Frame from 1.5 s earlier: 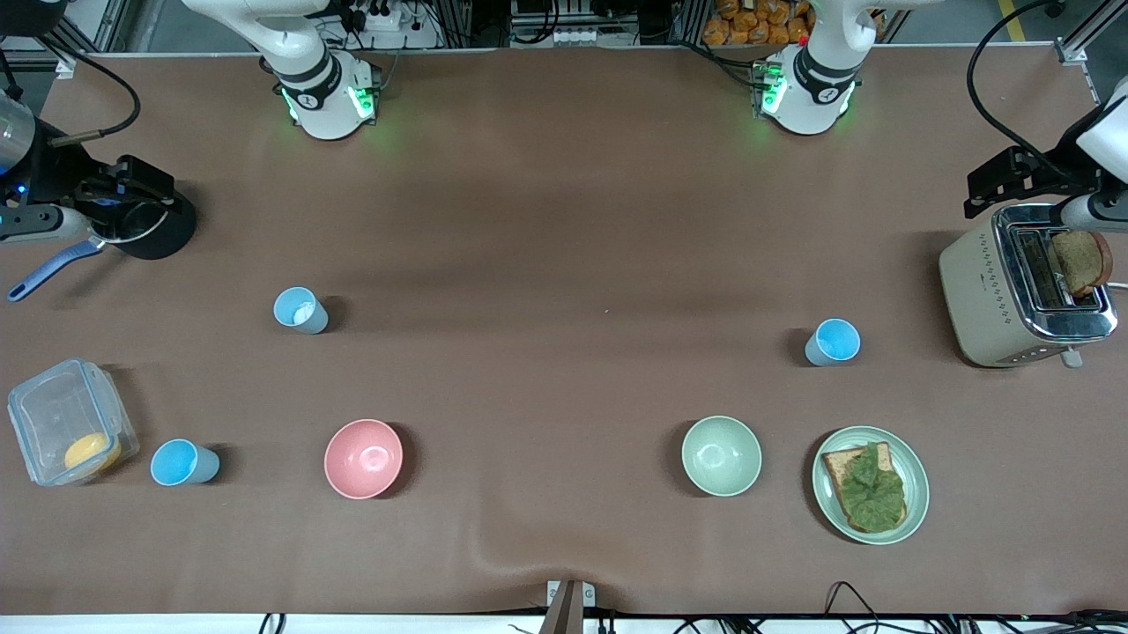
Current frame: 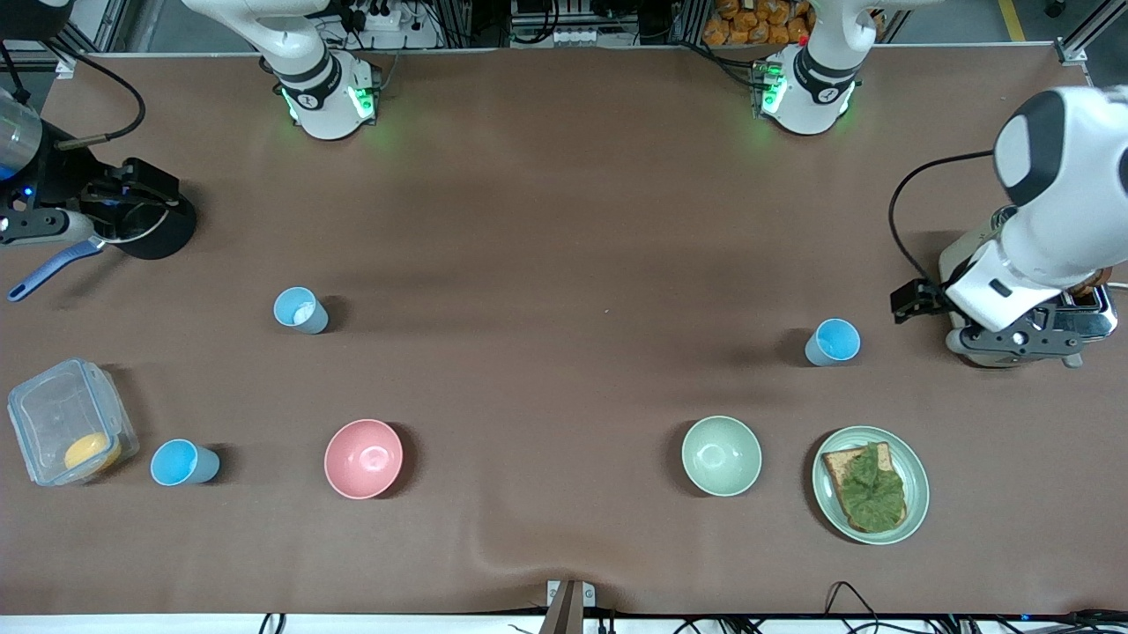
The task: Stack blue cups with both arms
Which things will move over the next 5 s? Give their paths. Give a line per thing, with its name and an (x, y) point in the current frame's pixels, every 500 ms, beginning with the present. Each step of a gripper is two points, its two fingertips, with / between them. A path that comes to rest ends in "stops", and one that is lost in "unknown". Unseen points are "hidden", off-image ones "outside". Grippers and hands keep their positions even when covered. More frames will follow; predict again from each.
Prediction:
robot's left gripper: (901, 318)/(965, 322) (876, 332)/(933, 332) (860, 338)/(913, 337) (854, 342)/(905, 341) (850, 345)/(901, 344) (843, 351)/(893, 350) (837, 349)/(886, 349) (837, 341)/(865, 341) (848, 344)/(849, 344) stops
robot's right gripper: (115, 216)/(182, 209) (118, 216)/(184, 209) (120, 218)/(187, 211) (123, 219)/(189, 212) (142, 242)/(203, 238) (168, 275)/(223, 274) (198, 300)/(248, 299) (217, 307)/(265, 306) (233, 310)/(278, 310) (244, 304)/(288, 304) (272, 305)/(294, 305)

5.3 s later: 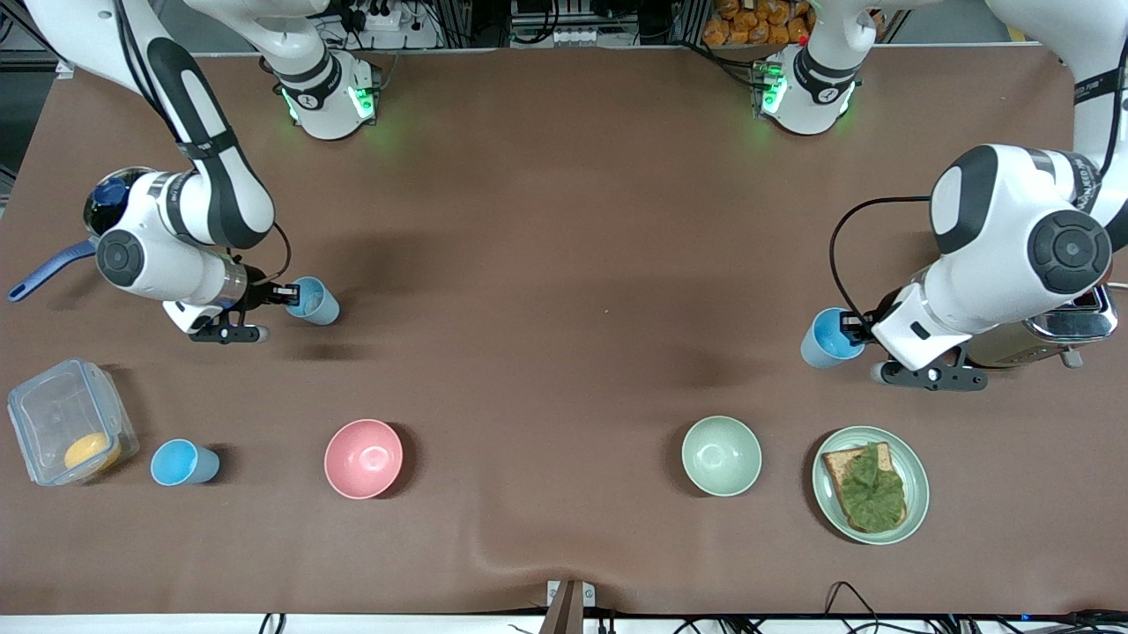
pale blue cup: (312, 301) (373, 295) (452, 283) (544, 275) (588, 289) (602, 298) stops
bright blue cup: (832, 336) (824, 335) (809, 333) (801, 326) (791, 317) (785, 312) (762, 304) (710, 290) (648, 279) (608, 277) (602, 281)
robot's left gripper: (854, 341)/(856, 341) (860, 342)/(862, 342) (831, 338)/(832, 338) (825, 329)/(827, 330) (816, 320)/(818, 320) (807, 317)/(809, 317) (794, 313)/(796, 313) (734, 290)/(736, 290) (665, 278)/(666, 278) (623, 278)/(625, 278) (621, 278)/(622, 278)
robot's right gripper: (292, 300)/(294, 300) (315, 305)/(316, 304) (438, 280)/(439, 280) (530, 268)/(531, 268) (589, 279)/(590, 279) (576, 290)/(593, 298) (534, 276)/(576, 299) (461, 259)/(513, 280) (243, 248)/(302, 254) (87, 204)/(154, 203) (87, 207)/(156, 206)

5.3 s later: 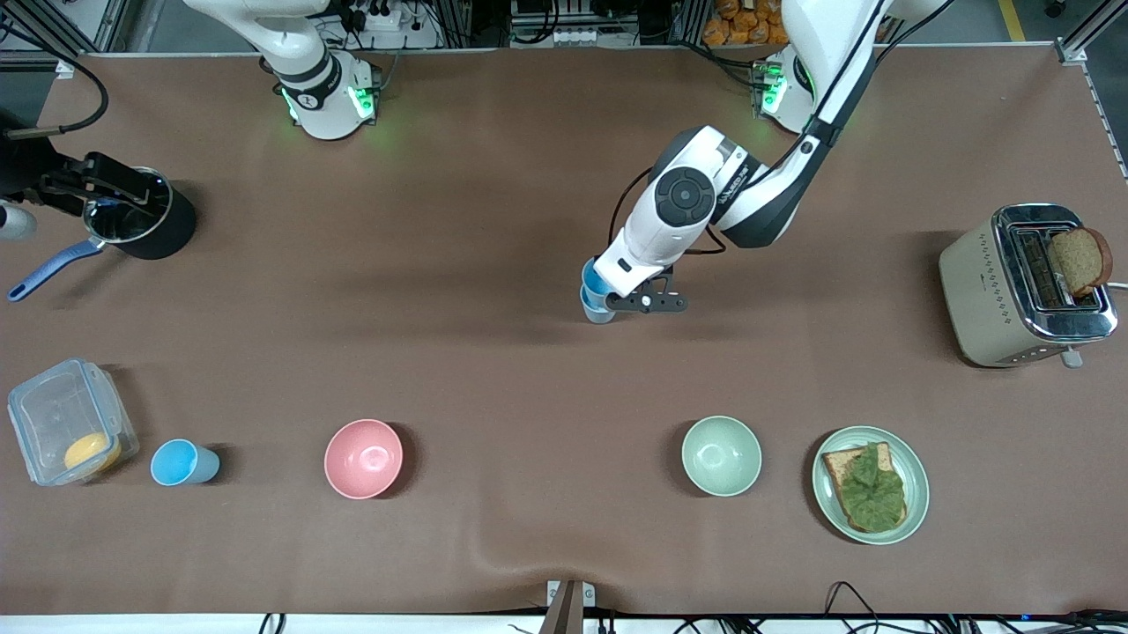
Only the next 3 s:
robot's left gripper: (620, 281)/(623, 281) (610, 301)/(646, 301) (723, 302)/(782, 297) (888, 263)/(960, 258) (934, 250)/(1009, 246) (961, 238)/(1037, 235) (955, 237)/(1031, 235)
robot's right gripper: (85, 209)/(154, 208) (81, 209)/(152, 208) (75, 209)/(146, 209) (58, 212)/(133, 205) (55, 208)/(131, 201) (88, 221)/(158, 214) (89, 220)/(160, 212)

